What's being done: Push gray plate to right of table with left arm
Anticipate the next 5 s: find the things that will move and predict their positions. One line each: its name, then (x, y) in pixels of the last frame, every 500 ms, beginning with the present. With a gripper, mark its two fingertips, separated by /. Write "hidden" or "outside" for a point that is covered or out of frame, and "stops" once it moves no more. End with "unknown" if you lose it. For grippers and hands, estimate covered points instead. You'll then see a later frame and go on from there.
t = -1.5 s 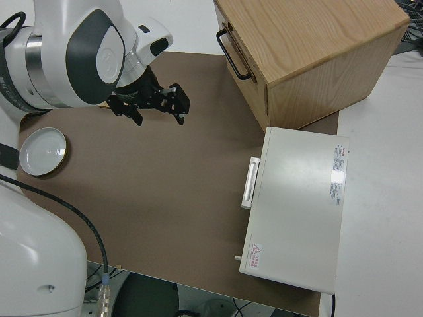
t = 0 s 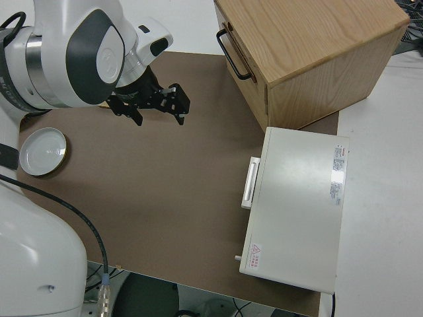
gray plate: (43, 151) (43, 151) (43, 151) (43, 151) (43, 151) (43, 151) (44, 149) (49, 148) (71, 154) (94, 159) (119, 166)
left gripper: outside outside outside (22, 136)/(5, 138) (27, 141)/(12, 143) (30, 144)/(19, 147) (29, 146)/(22, 149) (32, 149)/(28, 151) (53, 155)/(49, 157) (74, 161)/(70, 163) (97, 169)/(94, 171)

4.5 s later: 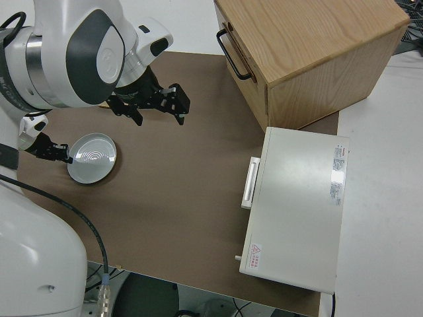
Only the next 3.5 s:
gray plate: (92, 158) (117, 166) (140, 172) (141, 172) stops
left gripper: (72, 160)/(69, 162) (96, 168)/(92, 170) (114, 173)/(110, 175) (97, 161)/(86, 163) (80, 149)/(63, 150) (66, 139)/(44, 140) outside outside

